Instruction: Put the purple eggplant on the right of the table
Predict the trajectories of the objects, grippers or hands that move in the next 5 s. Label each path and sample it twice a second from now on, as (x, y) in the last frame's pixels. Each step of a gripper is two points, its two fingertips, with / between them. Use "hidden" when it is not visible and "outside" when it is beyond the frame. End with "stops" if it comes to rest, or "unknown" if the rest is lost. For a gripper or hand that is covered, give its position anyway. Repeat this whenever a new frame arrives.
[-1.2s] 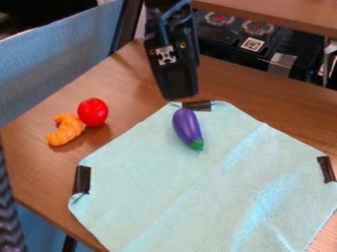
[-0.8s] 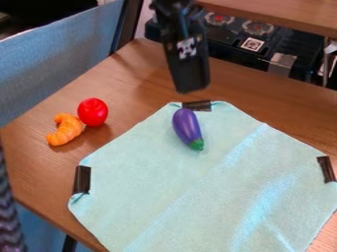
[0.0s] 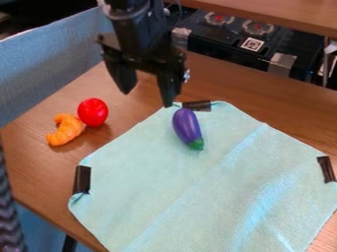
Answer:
purple eggplant: (187, 128) (187, 128) (187, 128) (187, 129) (185, 130) (204, 124) (243, 122) (289, 127) (331, 129) (335, 134) (333, 136)
black robot gripper: (126, 94)/(168, 106) (137, 107)/(179, 115) (148, 120)/(189, 124) (157, 129)/(197, 131) (164, 136)/(202, 137) (187, 129)/(219, 134) (226, 124)/(258, 132) (272, 128)/(301, 138) (314, 131)/(335, 141) (315, 134)/(335, 147) (305, 129)/(334, 145)

